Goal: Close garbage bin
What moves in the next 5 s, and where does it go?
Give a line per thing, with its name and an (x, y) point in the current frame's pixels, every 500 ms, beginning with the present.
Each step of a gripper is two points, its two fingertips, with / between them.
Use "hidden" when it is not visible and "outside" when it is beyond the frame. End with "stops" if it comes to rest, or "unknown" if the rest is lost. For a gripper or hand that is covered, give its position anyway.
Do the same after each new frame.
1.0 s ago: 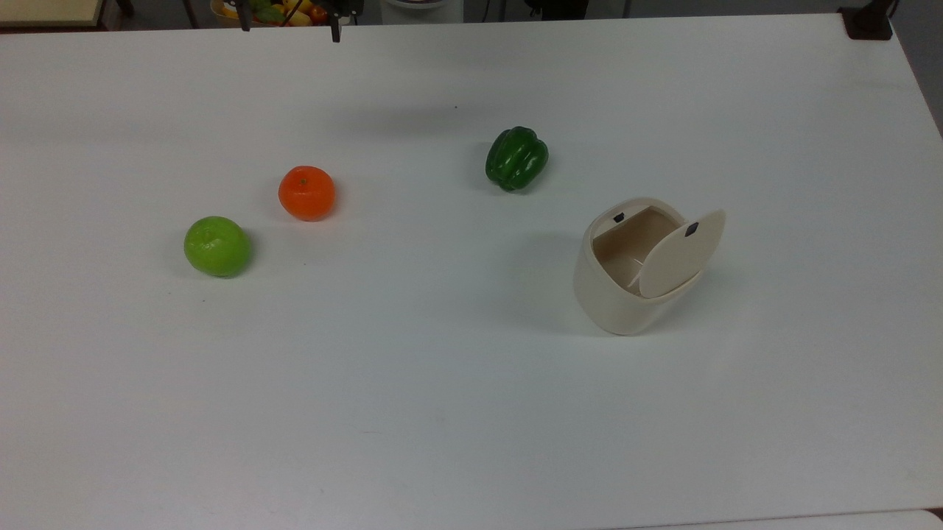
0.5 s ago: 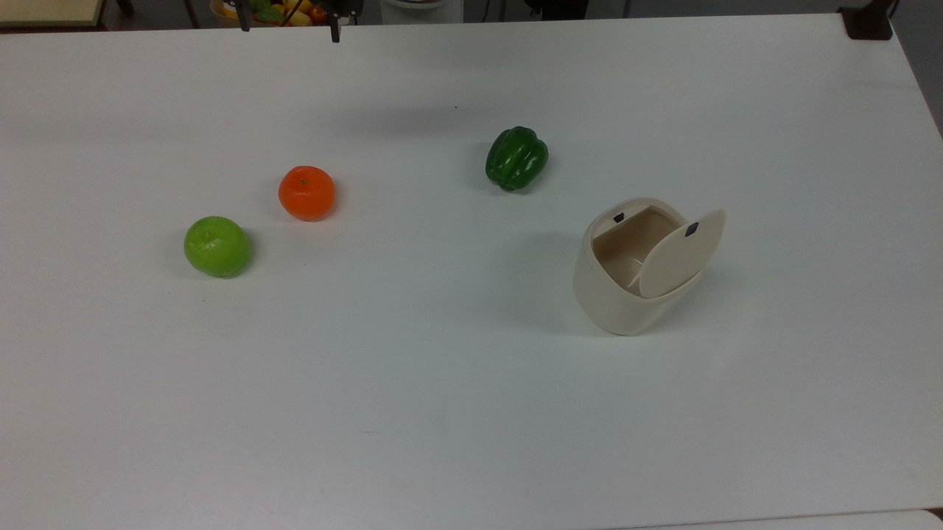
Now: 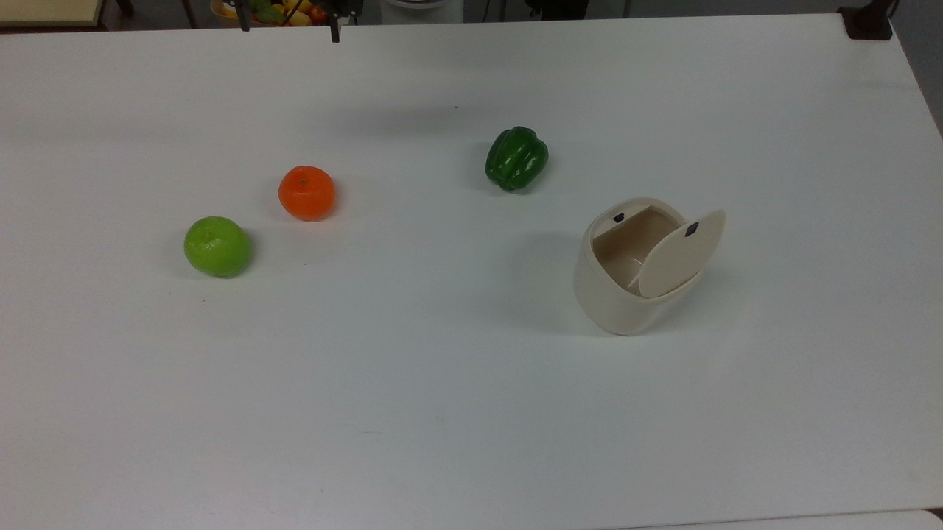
cream garbage bin lid: (682, 255) (682, 255) (682, 255) (682, 255) (682, 255) (682, 255) (682, 255) (681, 254) (676, 249) (662, 244) (654, 244)
gripper: (255, 27)/(335, 38) (266, 33)/(326, 42) (297, 43)/(298, 43) (323, 78)/(324, 78) (440, 156)/(441, 156) (582, 227)/(583, 227) (690, 238)/(691, 238) (713, 244)/(713, 244) (692, 236)/(693, 236) (659, 234)/(660, 234) (637, 226)/(637, 226)

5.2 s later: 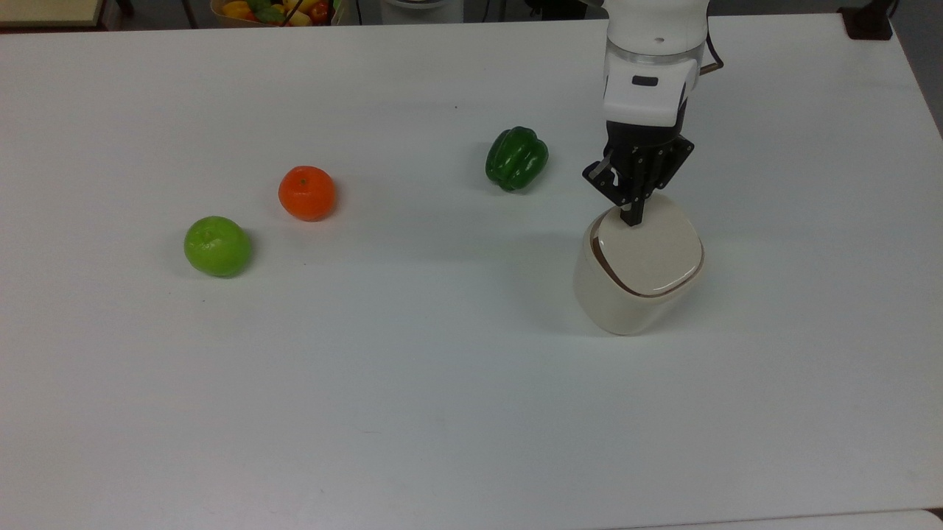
gripper: (634, 224)/(634, 224) (632, 225)/(632, 225) (628, 225)/(629, 225) (625, 227)/(625, 227) (625, 228)/(625, 227) (631, 213)/(631, 213) (518, 136)/(519, 136) (367, 97)/(368, 97) (327, 66)/(334, 67) (293, 57)/(356, 66) (284, 52)/(362, 63)

